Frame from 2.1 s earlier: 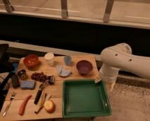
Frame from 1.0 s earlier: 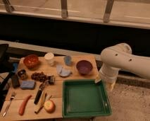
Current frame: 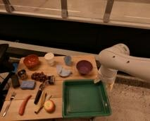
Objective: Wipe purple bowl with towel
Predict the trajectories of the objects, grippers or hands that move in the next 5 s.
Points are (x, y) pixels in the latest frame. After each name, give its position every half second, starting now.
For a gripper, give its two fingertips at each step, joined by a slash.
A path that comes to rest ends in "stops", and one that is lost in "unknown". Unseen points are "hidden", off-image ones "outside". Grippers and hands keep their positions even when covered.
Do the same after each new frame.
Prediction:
robot's right gripper: (97, 81)/(113, 90) (93, 74)/(108, 82) (85, 70)/(100, 77) (79, 69)/(94, 74) (79, 69)/(95, 74) (73, 67)/(89, 68) (71, 67)/(85, 69) (70, 67)/(85, 69) (70, 71)/(83, 72) (67, 69)/(79, 70) (67, 69)/(80, 71)

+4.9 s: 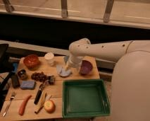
light blue towel: (64, 71) (64, 71) (64, 71) (64, 71) (64, 71) (64, 71) (64, 71) (62, 71) (62, 71) (66, 66) (77, 59)
robot's right gripper: (67, 69)/(80, 70) (69, 67)/(82, 69) (64, 64)/(76, 64) (63, 65)/(74, 66) (62, 67)/(73, 68) (62, 68)/(73, 70) (63, 70)/(73, 72) (66, 72)/(69, 72) (68, 71)/(69, 72) (71, 64)/(71, 64) (80, 55)/(81, 55)

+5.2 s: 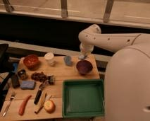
light blue towel: (83, 56) (88, 62) (85, 69) (83, 69) (83, 69) (83, 69) (83, 69) (83, 68) (83, 66) (83, 69) (82, 68)
robot's right gripper: (86, 53)/(87, 53) (92, 58)/(93, 59) (87, 67)/(88, 67) (84, 67)/(85, 67) (84, 67)/(85, 67) (81, 65)/(82, 65) (78, 68)/(79, 68) (85, 67)/(86, 67) (83, 62)/(84, 62) (80, 69)/(81, 69) (84, 68)/(85, 68)

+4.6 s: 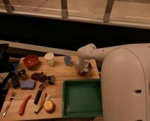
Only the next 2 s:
robot's right gripper: (81, 70)/(82, 70) (85, 66)/(86, 67) (83, 63)/(83, 63) (80, 69)/(81, 69) (83, 67)/(84, 67)

